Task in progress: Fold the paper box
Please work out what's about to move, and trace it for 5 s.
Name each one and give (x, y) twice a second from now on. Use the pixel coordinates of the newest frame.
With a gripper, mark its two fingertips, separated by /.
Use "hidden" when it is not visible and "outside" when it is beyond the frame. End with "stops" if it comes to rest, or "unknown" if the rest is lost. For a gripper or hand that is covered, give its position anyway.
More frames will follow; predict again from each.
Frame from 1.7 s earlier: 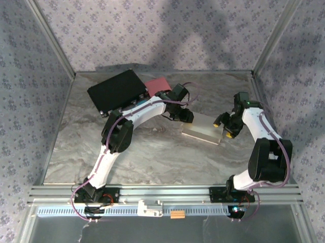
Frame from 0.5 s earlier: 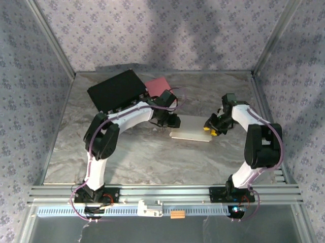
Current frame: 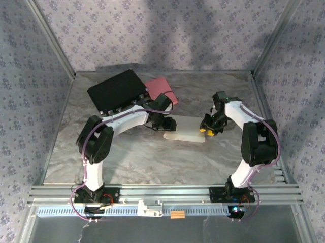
white paper box: (185, 129) (186, 130) (186, 130) (186, 130) (185, 131) (183, 130) (181, 129) (178, 128) (178, 128) stops
robot's left gripper: (166, 129)/(173, 129) (160, 124)/(168, 123) (163, 128)/(170, 127) (166, 130)/(170, 130) (167, 130)/(168, 130) (164, 130)/(164, 130) (160, 128)/(161, 128) (160, 128)/(160, 128) (160, 128)/(160, 128) (156, 124)/(158, 123) (165, 123)/(171, 128)
robot's right gripper: (202, 131)/(207, 134) (201, 129)/(209, 133) (201, 133)/(207, 136) (201, 132)/(207, 136) (199, 127)/(205, 133) (197, 124)/(203, 131) (194, 124)/(201, 131) (195, 126)/(202, 133) (188, 125)/(193, 131) (182, 121)/(185, 126) (184, 121)/(186, 126)

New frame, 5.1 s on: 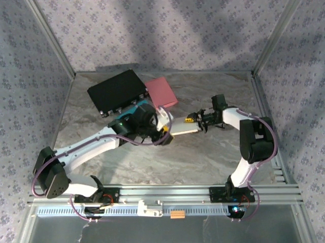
white paper box: (179, 126) (180, 130) (182, 134) (183, 136) (182, 136) (182, 136) (183, 133) (184, 131) (183, 132) (182, 132) (180, 130)
robot's left gripper: (167, 130)/(172, 137) (162, 138)/(166, 147) (165, 135)/(169, 145) (157, 127)/(163, 139) (160, 134)/(166, 150) (165, 132)/(170, 144) (167, 130)/(171, 139) (169, 131)/(173, 139) (167, 132)/(172, 142) (163, 128)/(169, 138) (166, 129)/(170, 136)
robot's right gripper: (184, 122)/(187, 128) (184, 129)/(186, 136) (187, 129)/(188, 135) (188, 133)/(190, 139) (187, 133)/(189, 138) (186, 132)/(188, 139) (191, 129)/(194, 140) (193, 124)/(195, 133) (192, 127)/(194, 132) (193, 128)/(194, 134) (198, 112)/(200, 123)

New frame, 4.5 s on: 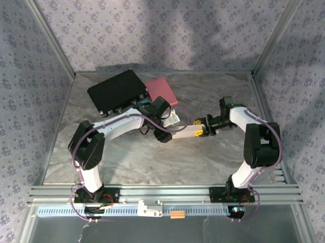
white paper box: (182, 132) (180, 130) (178, 129) (177, 128) (177, 128) (177, 128) (178, 126) (179, 126) (181, 127) (181, 133) (173, 140)
robot's left gripper: (163, 128)/(169, 138) (166, 129)/(170, 136) (166, 130)/(171, 138) (166, 128)/(172, 136) (166, 128)/(172, 136) (165, 128)/(171, 136) (165, 128)/(170, 136) (162, 130)/(165, 136) (166, 131)/(169, 135) (163, 135)/(165, 141) (150, 141)/(151, 149)
robot's right gripper: (193, 128)/(194, 134) (198, 112)/(200, 123) (197, 116)/(202, 123) (187, 117)/(192, 124) (188, 117)/(192, 123) (188, 118)/(190, 122) (188, 119)/(193, 126) (211, 104)/(218, 109) (212, 106)/(220, 110) (207, 113)/(214, 116) (196, 125)/(202, 124)

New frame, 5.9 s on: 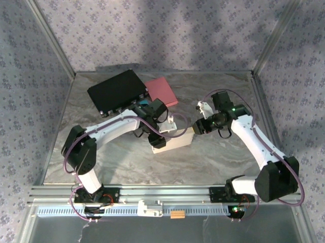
robot's left gripper: (159, 135)/(163, 145) (163, 136)/(166, 145) (163, 136)/(167, 145) (164, 135)/(167, 145) (163, 135)/(167, 144) (163, 134)/(166, 144) (163, 133)/(166, 143) (163, 133)/(166, 143) (164, 133)/(168, 142) stops
robot's right gripper: (194, 130)/(200, 127) (194, 130)/(199, 127) (194, 129)/(197, 127) (194, 126)/(195, 126) (195, 126)/(195, 126) (196, 129)/(196, 129) (196, 131)/(196, 131) (196, 132)/(196, 132) (195, 133)/(196, 133) stops

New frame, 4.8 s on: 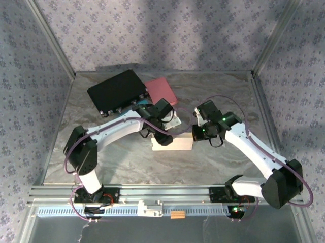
robot's left gripper: (163, 132)/(169, 141) (158, 126)/(167, 135) (135, 134)/(145, 138) (140, 139)/(149, 143) (145, 137)/(151, 140) (147, 138)/(150, 139) (149, 136)/(151, 137) (150, 136)/(150, 136) stops

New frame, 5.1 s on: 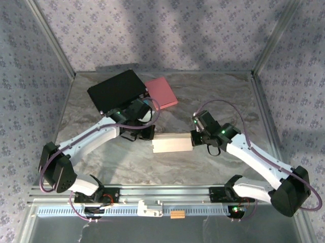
robot's left gripper: (152, 137)/(152, 137) (152, 139)/(152, 139) (152, 138)/(152, 138) (154, 138)/(154, 138) (154, 139)/(155, 139) (155, 138)/(155, 138) (155, 138)/(155, 139) (152, 139)/(156, 140) (148, 139)/(160, 140) (152, 137)/(159, 135) (151, 137)/(157, 135)
robot's right gripper: (195, 136)/(195, 136) (195, 137)/(195, 137) (194, 140)/(200, 140) (192, 139)/(200, 142) (196, 133)/(200, 144) (196, 134)/(198, 143) (196, 135)/(197, 141) stops

